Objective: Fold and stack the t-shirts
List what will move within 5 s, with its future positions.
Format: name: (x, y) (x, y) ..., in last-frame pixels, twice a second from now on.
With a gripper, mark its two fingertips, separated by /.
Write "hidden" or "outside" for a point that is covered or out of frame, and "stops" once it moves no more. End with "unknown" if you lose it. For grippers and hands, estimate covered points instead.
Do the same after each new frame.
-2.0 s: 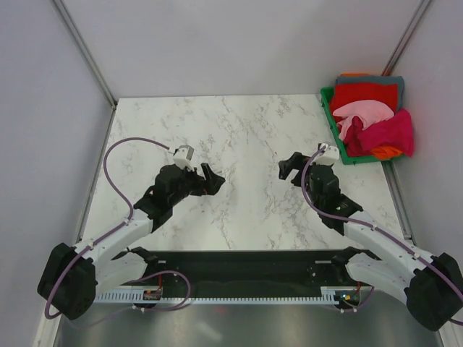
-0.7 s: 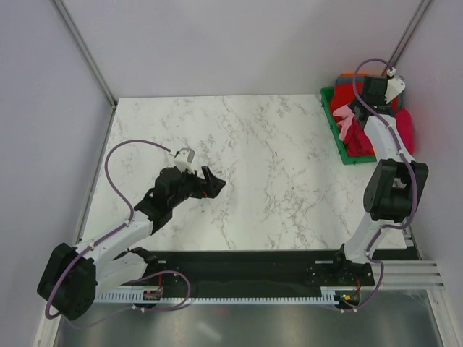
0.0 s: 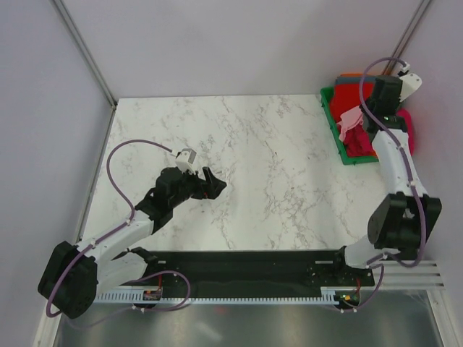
pink t-shirt: (360, 119) (300, 126) (242, 166) (242, 189) (242, 189) (242, 189) (242, 189) (242, 189) (245, 182) (256, 152) (247, 182)
robot's left gripper: (207, 181)/(225, 183) (206, 180)/(224, 182) (199, 177)/(218, 178) (191, 184)/(211, 181) (188, 189)/(202, 185) (192, 187)/(206, 185) (196, 187)/(208, 185) (202, 189)/(202, 189) (195, 180)/(195, 180) (179, 141)/(179, 141) (135, 142)/(135, 142)
robot's right gripper: (373, 103)/(373, 103) (286, 85)/(286, 85) (285, 125)/(308, 128) (259, 167)/(270, 164) (235, 189)/(246, 185) (232, 194)/(239, 191) (236, 191)/(236, 191) (240, 188)/(240, 188) (292, 157)/(292, 157) (316, 123)/(316, 123) (328, 147)/(328, 147)

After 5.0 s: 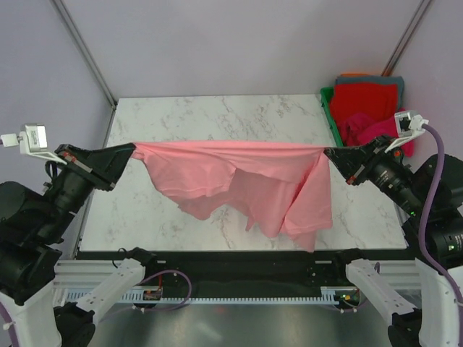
pink t-shirt: (246, 184) (231, 200) (209, 192) (209, 192) (209, 192) (212, 189) (223, 165) (226, 167) (227, 193) (232, 170) (231, 156)
robot's left gripper: (133, 140)/(133, 140) (168, 128)/(168, 128) (165, 125)/(165, 125) (158, 137)/(158, 137) (158, 134)/(158, 134) (157, 132)/(157, 132) (143, 119)/(143, 119) (96, 114)/(96, 114) (152, 112)/(152, 112) (174, 95)/(176, 93) (161, 118)/(175, 101)
robot's right gripper: (326, 147)/(326, 147) (280, 145)/(292, 148) (271, 186)/(283, 186) (253, 166)/(264, 167) (253, 164)/(257, 165) (263, 152)/(263, 152) (309, 110)/(309, 110) (371, 121)/(371, 121) (317, 139)/(317, 139) (303, 110)/(309, 114) (309, 113)/(325, 124)

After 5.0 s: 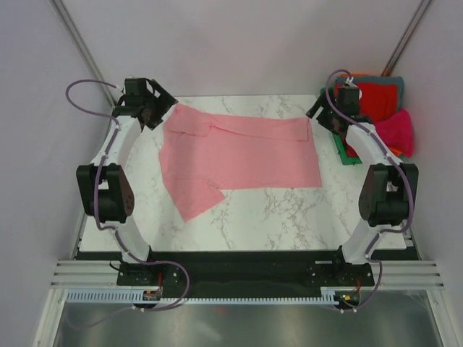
pink t-shirt: (231, 156) (231, 156) (231, 156) (231, 156) (231, 156) (231, 156) (231, 156) (231, 154) (230, 138) (213, 116) (195, 137)
robot's left gripper: (161, 119)/(175, 101) (150, 166)/(161, 148) (161, 200)/(172, 184) (162, 211)/(175, 193) (162, 211)/(175, 194) (177, 221)/(190, 207) (184, 214)/(186, 213) (184, 208)/(184, 208) (168, 144)/(168, 144) (86, 87)/(86, 87) (85, 42)/(85, 42)
robot's right gripper: (309, 113)/(325, 124) (328, 149)/(335, 156) (319, 178)/(325, 184) (316, 180)/(322, 186) (319, 182)/(321, 183) (320, 183)/(320, 183) (320, 182)/(320, 182) (318, 179)/(318, 179) (318, 133)/(318, 133) (351, 79)/(351, 79) (358, 67)/(358, 67)

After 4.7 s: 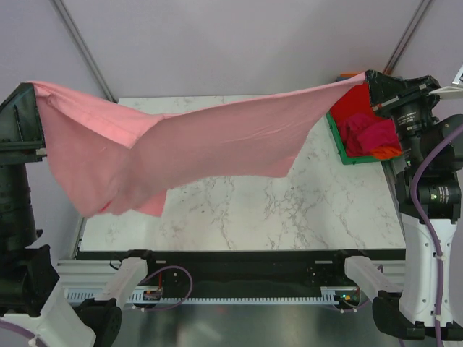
pink t-shirt: (177, 143) (210, 131) (227, 104) (232, 94) (239, 135) (238, 157) (237, 159) (237, 155) stops
robot's left gripper: (31, 76)/(31, 76) (136, 56)/(136, 56) (123, 13)/(123, 13) (153, 82)/(153, 82) (155, 166)/(155, 166) (155, 183)/(155, 183) (161, 173)/(161, 173) (166, 151)/(166, 151) (168, 142)/(168, 142) (160, 147)/(177, 131) (158, 179)/(176, 165)
robot's right gripper: (369, 69)/(369, 69) (334, 79)/(334, 79) (352, 42)/(352, 42) (328, 106)/(328, 106) (329, 161)/(329, 161) (328, 183)/(328, 183) (320, 178)/(320, 178) (321, 164)/(321, 164) (320, 163)/(320, 163) (312, 149)/(324, 160) (312, 170)/(323, 180)

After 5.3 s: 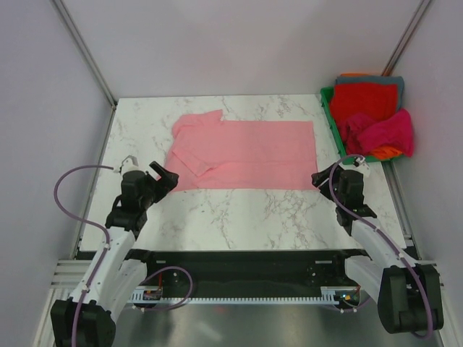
robot's left gripper: (160, 189)/(176, 175) (164, 198)/(177, 183) (162, 201)/(172, 184) (160, 203)/(169, 187) (159, 203)/(165, 192) (161, 192)/(163, 186) (159, 182)/(159, 182) (158, 181)/(158, 181) (159, 197)/(164, 187) (159, 192)/(161, 189) (157, 185)/(157, 185)
robot's right gripper: (313, 175)/(323, 183) (313, 180)/(323, 189) (313, 186)/(320, 194) (315, 185)/(317, 188) (317, 184)/(317, 184) (318, 183)/(318, 183) (320, 183)/(320, 183) (322, 179)/(322, 179) (322, 187)/(322, 187) stops

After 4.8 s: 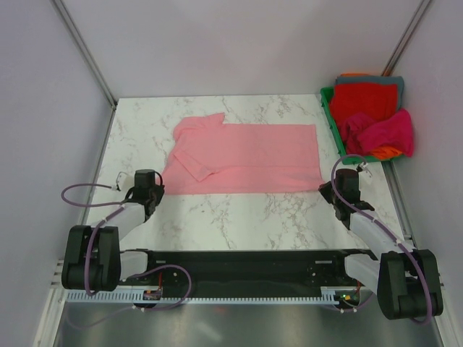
pink t-shirt: (240, 157) (241, 158) (246, 138) (240, 148) (236, 162) (227, 90) (235, 118) (235, 144) (234, 160) (234, 167) (234, 167)
robot's left gripper: (159, 189)/(159, 189) (159, 187)/(159, 187) (148, 130)/(148, 130) (100, 105)/(100, 105) (131, 99)/(131, 99) (118, 40)/(118, 40) (154, 124)/(154, 124) (156, 161)/(156, 161) (147, 190)/(151, 182) (140, 194)/(153, 174) (153, 151)/(167, 135)
robot's right gripper: (321, 186)/(321, 186) (322, 185)/(322, 185) (332, 124)/(332, 124) (378, 104)/(378, 104) (347, 101)/(347, 101) (347, 63)/(347, 63) (318, 128)/(318, 128) (316, 169)/(316, 169) (321, 184)/(327, 190) (326, 171)/(335, 179) (316, 136)/(326, 142)

